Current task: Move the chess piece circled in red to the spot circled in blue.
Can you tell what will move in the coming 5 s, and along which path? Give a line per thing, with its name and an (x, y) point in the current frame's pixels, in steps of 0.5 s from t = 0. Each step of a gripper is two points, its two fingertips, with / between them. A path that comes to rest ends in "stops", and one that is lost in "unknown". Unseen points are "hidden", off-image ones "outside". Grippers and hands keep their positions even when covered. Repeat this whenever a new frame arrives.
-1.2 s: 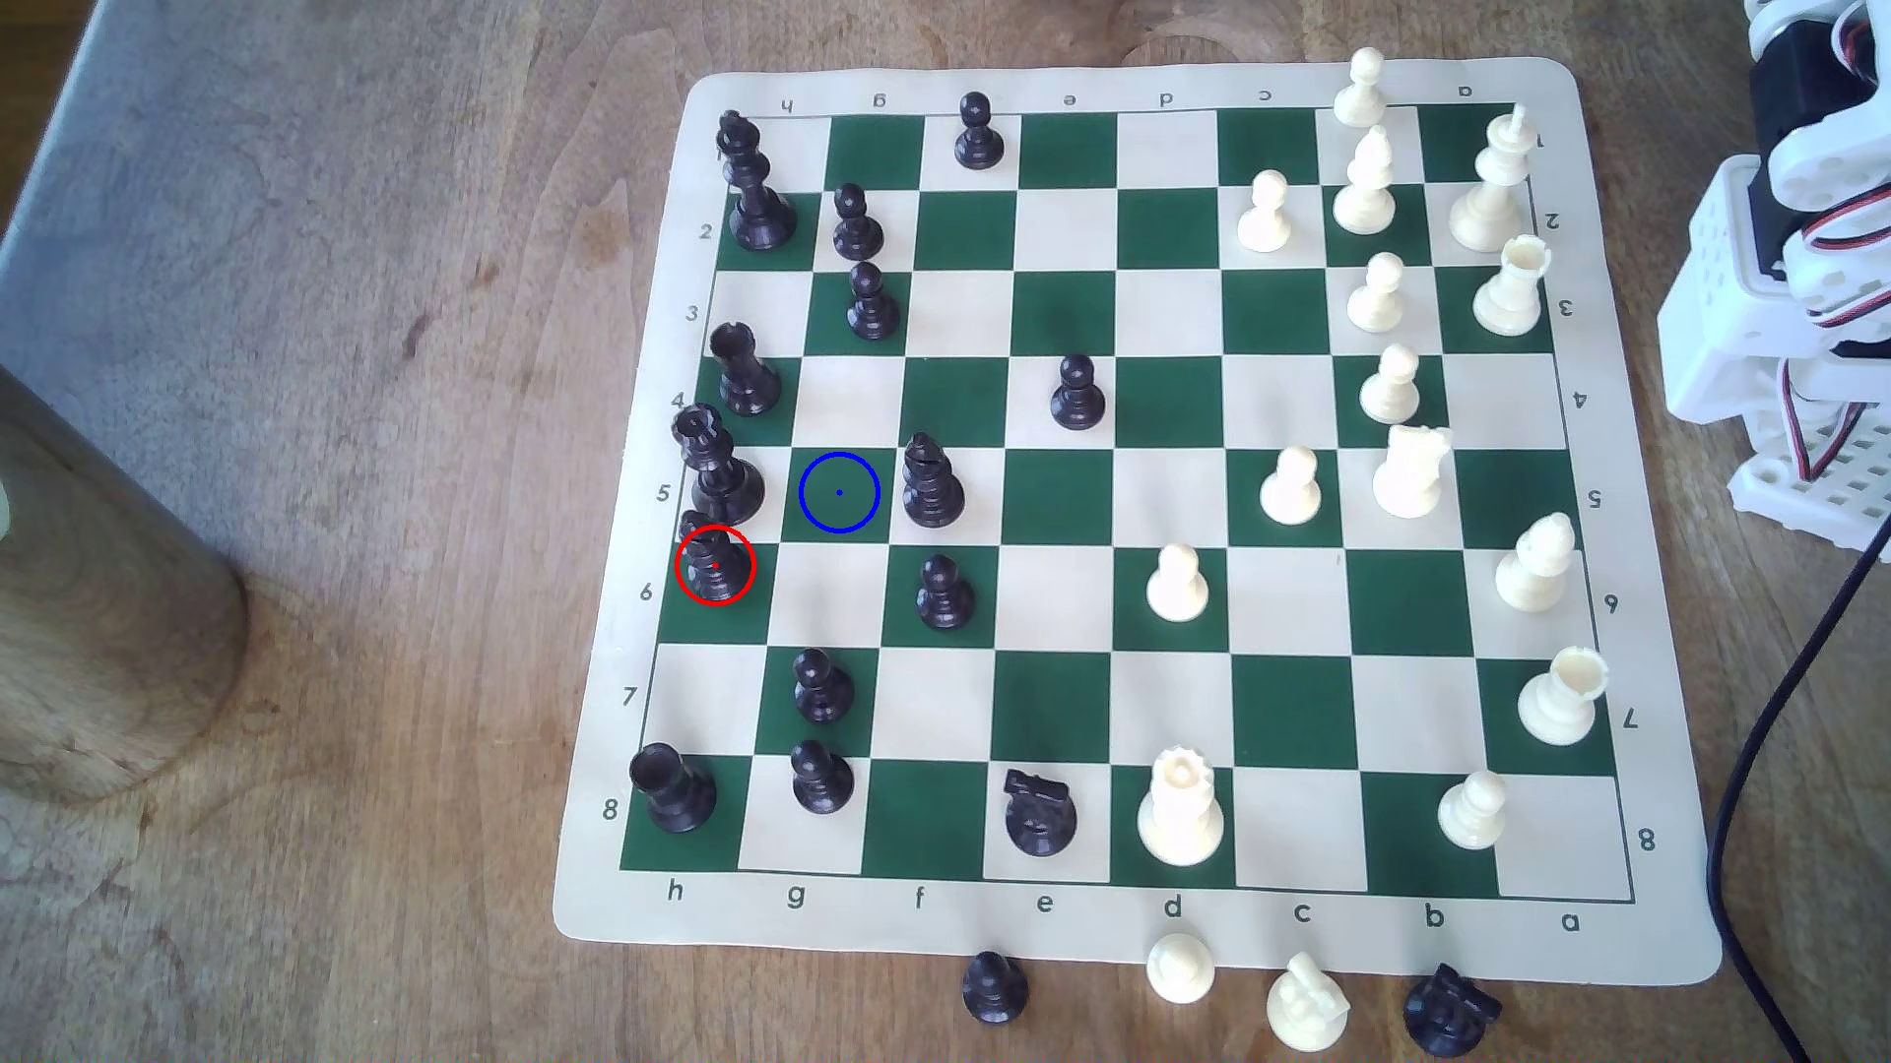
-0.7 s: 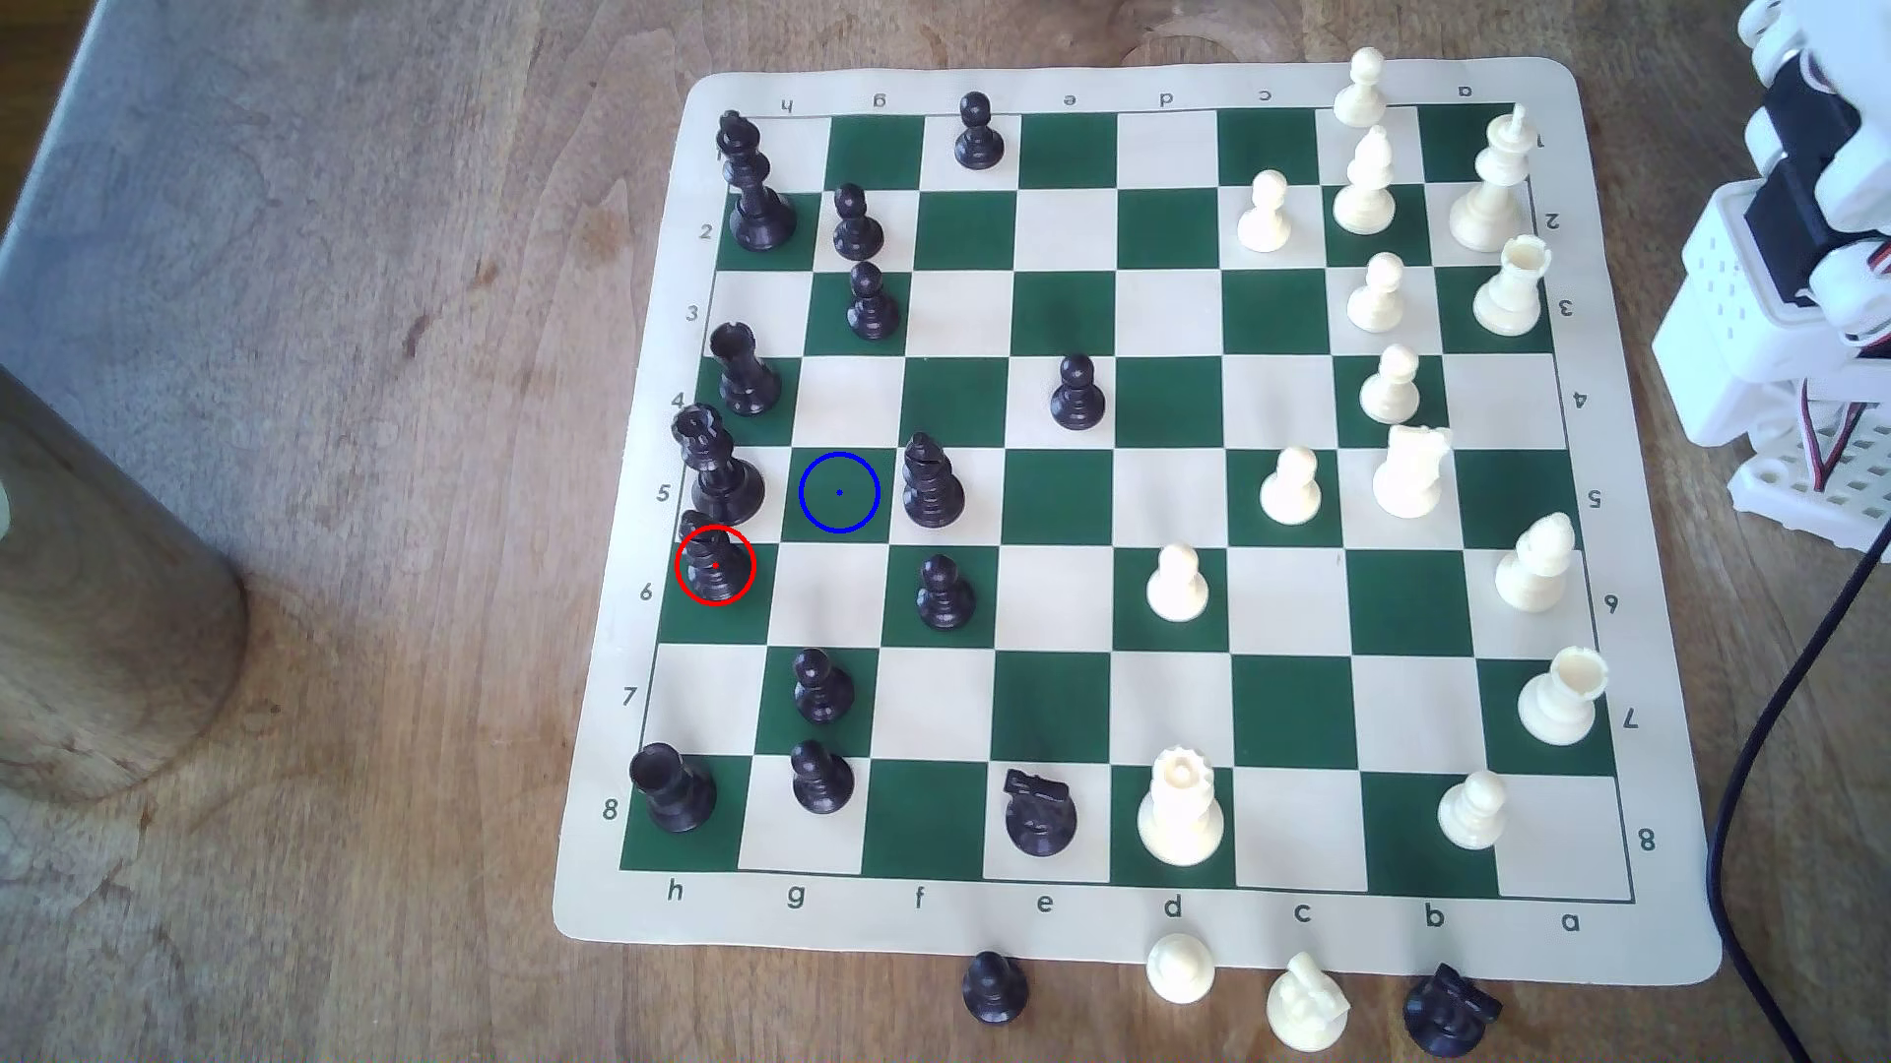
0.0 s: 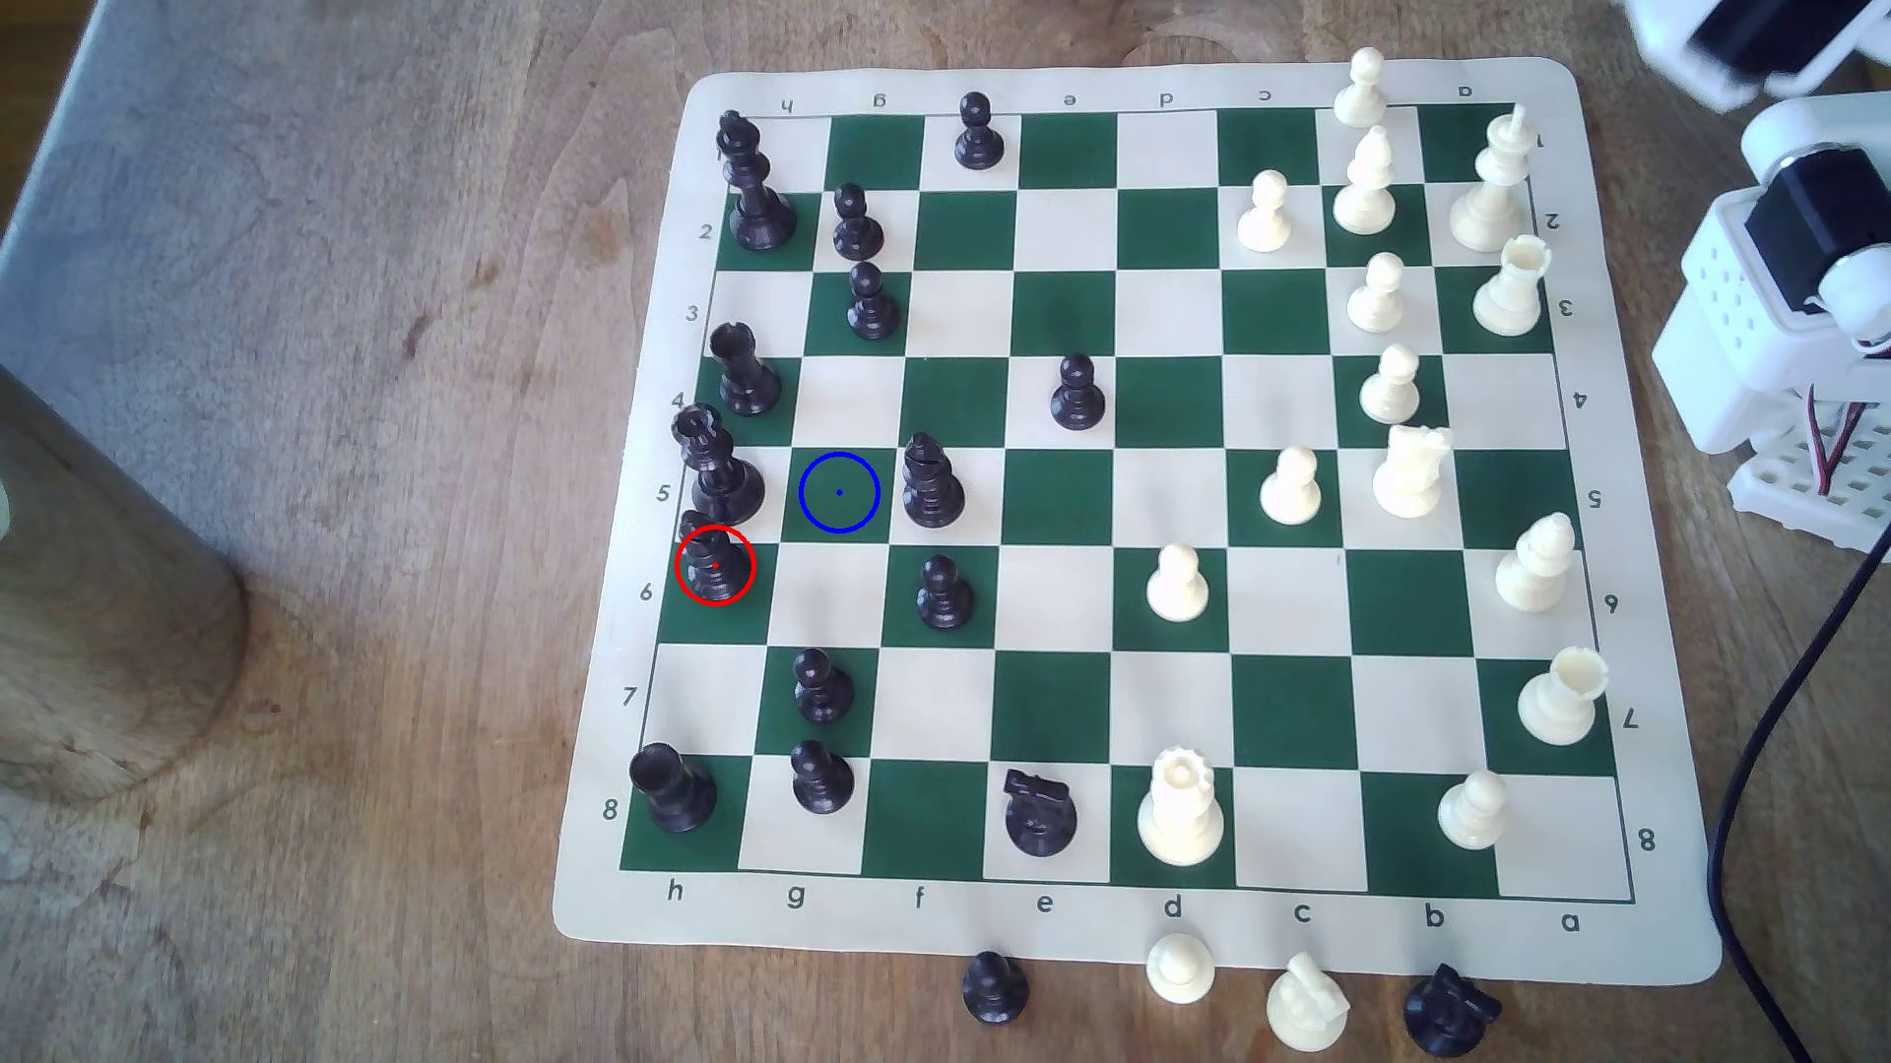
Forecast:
black chess bishop: (712, 558) (712, 558) (712, 558) (712, 558) (712, 558) (712, 558) (712, 558) (714, 558) (716, 558) (700, 552) (734, 483)
gripper: outside (1128, 218)/(1113, 178) (850, 432)/(849, 409) (708, 552)/(713, 535) (681, 507)/(689, 483) (716, 527)/(733, 478) (687, 545)/(703, 500) (667, 554)/(681, 514) (669, 552)/(673, 541) (649, 557)/(653, 545) (662, 463)/(667, 451)

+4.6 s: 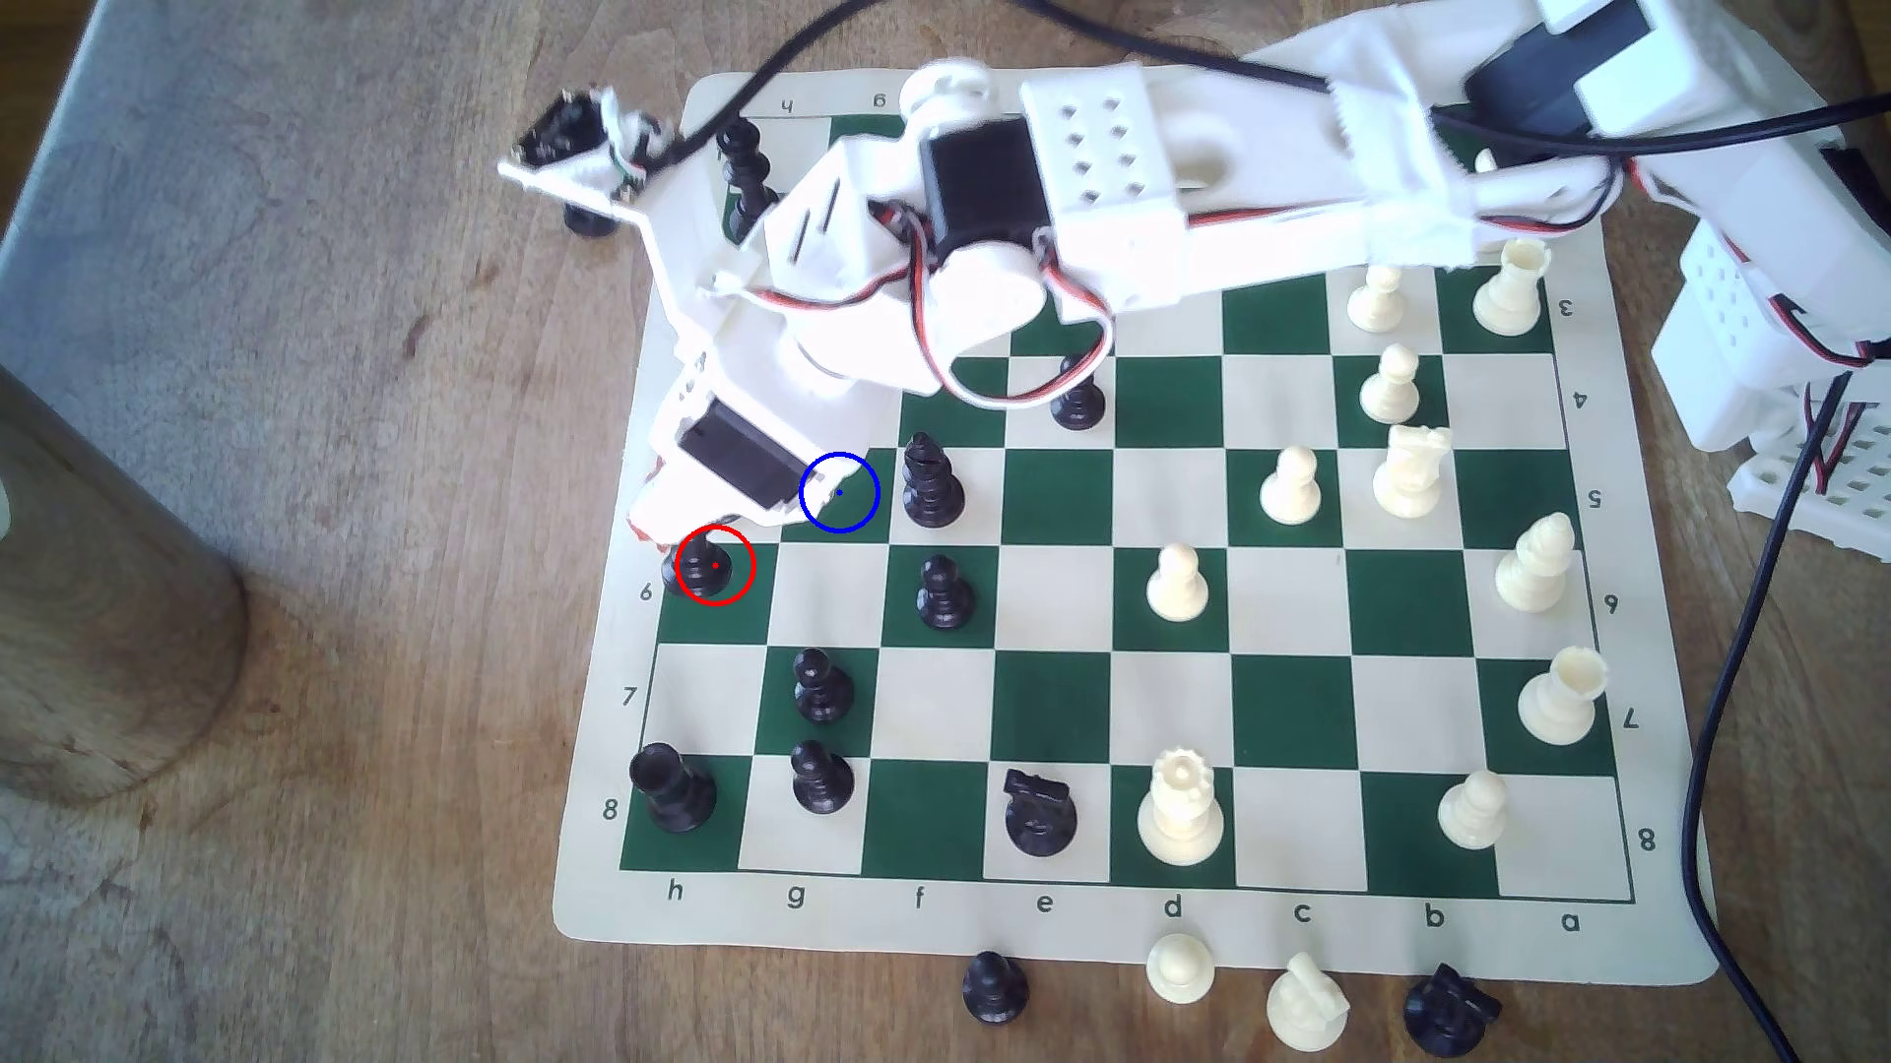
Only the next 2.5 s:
black chess bishop: (691, 549) (744, 467) (789, 422) (816, 458) (827, 476) (827, 481)
gripper: (628, 544)/(633, 533) (683, 454)/(688, 443) (727, 413)/(731, 401) (759, 456)/(761, 444) (761, 478)/(763, 466) (769, 482)/(770, 470)

